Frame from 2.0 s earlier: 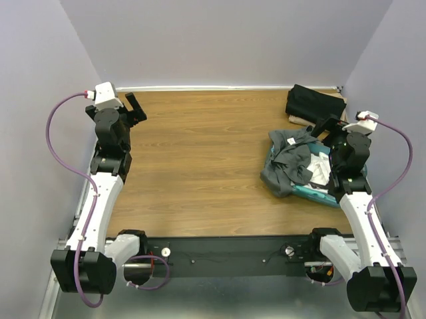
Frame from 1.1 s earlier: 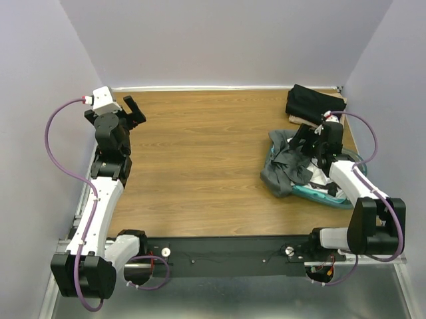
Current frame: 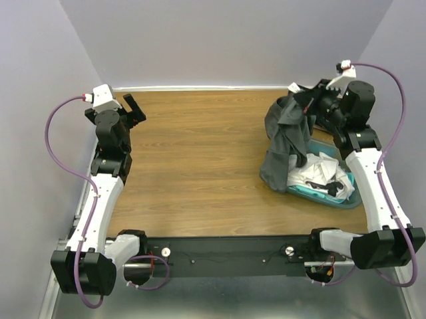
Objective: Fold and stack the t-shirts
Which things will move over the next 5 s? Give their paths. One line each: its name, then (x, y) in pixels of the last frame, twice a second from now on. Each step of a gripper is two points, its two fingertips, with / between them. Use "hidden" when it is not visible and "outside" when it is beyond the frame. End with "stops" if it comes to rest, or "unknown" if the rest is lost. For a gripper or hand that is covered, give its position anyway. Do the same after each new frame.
dark grey t-shirt: (287, 138) (231, 124) (196, 162) (196, 162) (196, 162) (197, 162) (202, 155) (211, 126) (227, 110) (230, 127) (230, 132)
robot's left gripper: (111, 111)/(134, 102) (112, 113)/(135, 104) (116, 121)/(138, 112) (144, 143)/(162, 135) (167, 153)/(184, 148) (181, 161)/(193, 158) (193, 158)/(193, 158) (171, 106)/(171, 106) (152, 114)/(152, 114) (153, 133)/(162, 130) (188, 144)/(198, 143)
robot's right gripper: (296, 94)/(296, 94) (230, 78)/(230, 78) (226, 119)/(243, 118) (228, 141)/(244, 140) (228, 154)/(243, 154) (232, 152)/(233, 152) (228, 135)/(228, 135) (244, 95)/(244, 95) (277, 55)/(277, 55) (262, 91)/(262, 91) (256, 107)/(256, 107)

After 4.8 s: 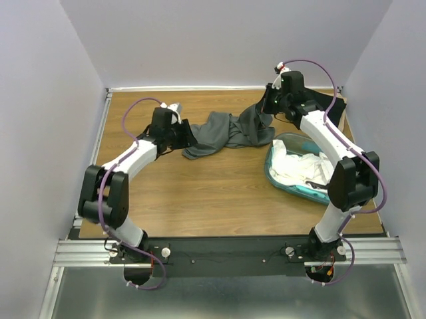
dark grey t-shirt: (230, 132) (230, 132) (230, 132) (227, 127) (234, 111) (231, 123) (225, 138) (224, 139) (224, 139) (225, 138) (221, 134)
robot's left gripper: (186, 143)/(196, 141) (191, 137)/(202, 136) (194, 140)/(204, 140) (193, 129)/(193, 129) (163, 88)/(163, 88) (151, 113)/(154, 112) (159, 146)/(169, 142) (165, 164)/(173, 160) (169, 173)/(178, 169) (177, 169)/(177, 169) (155, 130)/(155, 130)
robot's right gripper: (257, 106)/(257, 106) (256, 112)/(256, 112) (255, 113)/(255, 113) (259, 107)/(259, 107) (302, 54)/(302, 54) (292, 57)/(292, 57) (269, 96)/(269, 96) (267, 102)/(267, 102) (266, 102)/(266, 102) (267, 101)/(267, 101) (267, 91)/(267, 91)

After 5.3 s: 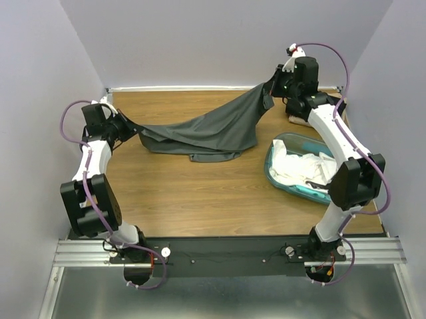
dark grey t-shirt: (214, 130) (214, 128) (208, 132) (207, 133) (207, 133) (207, 133) (201, 128) (192, 96) (197, 81) (191, 118) (182, 117)
robot's left gripper: (143, 127)/(143, 127) (139, 130)/(139, 130) (139, 137)/(139, 137) (140, 138)/(140, 138) (140, 139)/(140, 139) (140, 139)/(140, 139) (135, 118)/(135, 118) (106, 29)/(106, 29) (83, 13)/(83, 13) (106, 44)/(106, 44) (91, 59)/(91, 59)
robot's right gripper: (265, 85)/(265, 85) (258, 74)/(262, 74) (248, 113)/(260, 114) (247, 129)/(256, 131) (248, 138)/(256, 140) (252, 143)/(252, 143) (260, 110)/(260, 110) (281, 34)/(281, 34) (315, 17)/(315, 17) (279, 51)/(279, 51) (285, 66)/(285, 66)

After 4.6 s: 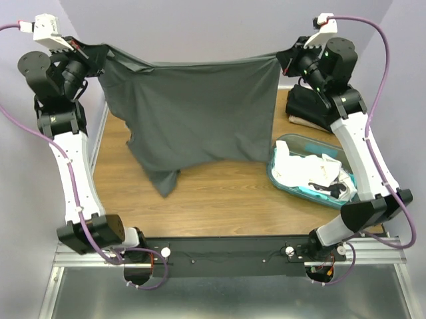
dark grey t-shirt: (188, 113) (179, 118) (172, 126) (188, 152) (191, 155) (190, 153) (189, 146) (187, 138) stops
robot's left gripper: (105, 44)/(105, 44) (85, 61)/(85, 61) (65, 43)/(65, 43) (132, 81)/(145, 77) (143, 112)/(158, 107) (138, 143)/(152, 137) (138, 132)/(151, 126) (137, 122)/(150, 116) (138, 115)/(152, 109) (141, 143)/(156, 138) (143, 142)/(157, 136)
robot's right gripper: (278, 54)/(278, 54) (289, 66)/(289, 66) (286, 61)/(286, 61) (247, 83)/(256, 83) (240, 103)/(256, 103) (231, 124)/(246, 124) (229, 126)/(242, 129) (227, 116)/(241, 120) (228, 114)/(242, 118) (227, 123)/(241, 127) (226, 132)/(241, 136)

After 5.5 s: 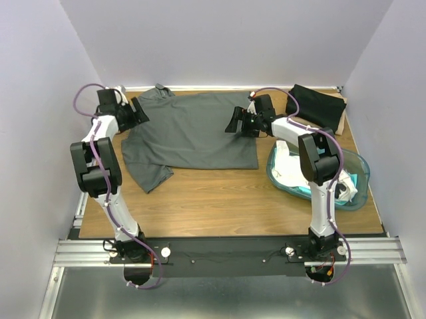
robot's left gripper: (134, 125)/(148, 119) (127, 126)/(138, 121) (135, 129)/(135, 129) (121, 127)/(121, 127) (110, 129)/(119, 125) (127, 118)/(138, 113) (134, 121)/(144, 116) (133, 115)/(143, 110) (132, 114)/(143, 109) (141, 144)/(155, 138) (141, 174)/(154, 165)
robot's right gripper: (227, 131)/(242, 135) (227, 130)/(242, 134) (227, 130)/(242, 134) (228, 129)/(243, 133) (228, 129)/(243, 133) (228, 130)/(244, 133) (227, 119)/(242, 121) (225, 120)/(240, 122) (224, 116)/(239, 119) (227, 117)/(243, 119) (237, 133)/(254, 135)

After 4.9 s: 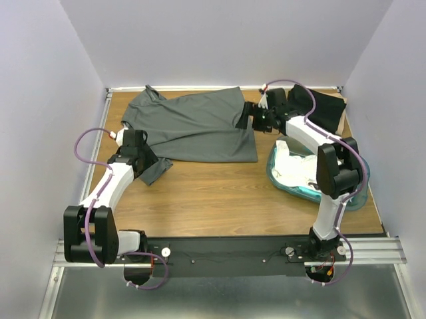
teal plastic basket with clothes: (318, 172) (319, 173) (321, 174) (324, 176) (328, 179) stops
robot's left gripper: (140, 169)/(153, 160) (146, 182)/(155, 173) (150, 181)/(150, 180) (147, 173)/(147, 173) (145, 170)/(145, 170) (144, 171)/(144, 171) (142, 171)/(142, 171) (142, 171)/(142, 171) (142, 171)/(142, 171) (141, 171)/(141, 171) (144, 164)/(144, 164)
robot's right gripper: (236, 127)/(253, 129) (240, 142)/(256, 145) (241, 145)/(258, 147) (246, 150)/(263, 153) (247, 155)/(260, 157) (254, 160)/(262, 161) (260, 162)/(262, 163) (261, 162)/(261, 162) (262, 162)/(262, 162) (260, 161)/(260, 161) (255, 145)/(255, 145)

